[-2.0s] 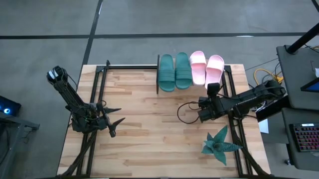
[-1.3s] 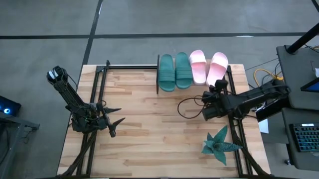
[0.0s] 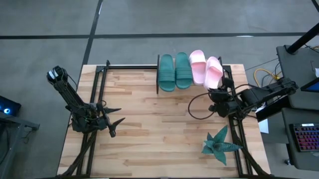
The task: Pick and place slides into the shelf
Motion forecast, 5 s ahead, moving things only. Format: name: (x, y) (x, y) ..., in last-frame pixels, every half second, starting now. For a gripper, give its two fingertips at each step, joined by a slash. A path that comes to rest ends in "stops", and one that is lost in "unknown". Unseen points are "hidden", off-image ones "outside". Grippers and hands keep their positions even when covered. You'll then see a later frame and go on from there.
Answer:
robot's left gripper: (121, 109)/(125, 118) (121, 109)/(125, 118) (121, 109)/(125, 118) (121, 109)/(125, 118) (121, 109)/(125, 118) (121, 109)/(124, 118) (114, 108)/(113, 117) (117, 122)/(117, 123) (132, 107)/(132, 107) (132, 95)/(132, 95) (126, 98)/(126, 98)
robot's right gripper: (208, 89)/(208, 89) (212, 96)/(212, 96) (214, 96)/(214, 95) (214, 96)/(214, 96) (212, 96)/(214, 92) (211, 85)/(215, 80) (211, 89)/(214, 86) (209, 90)/(211, 89) stops

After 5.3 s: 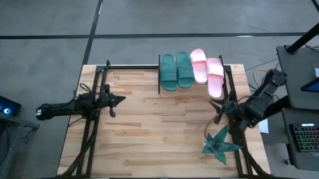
robot's right gripper: (209, 99)/(210, 98) (213, 123)/(213, 123) (215, 142)/(215, 142) (199, 128)/(199, 128) (211, 110)/(211, 110) (210, 108)/(210, 108) (207, 114)/(207, 114) (206, 120)/(206, 120) stops

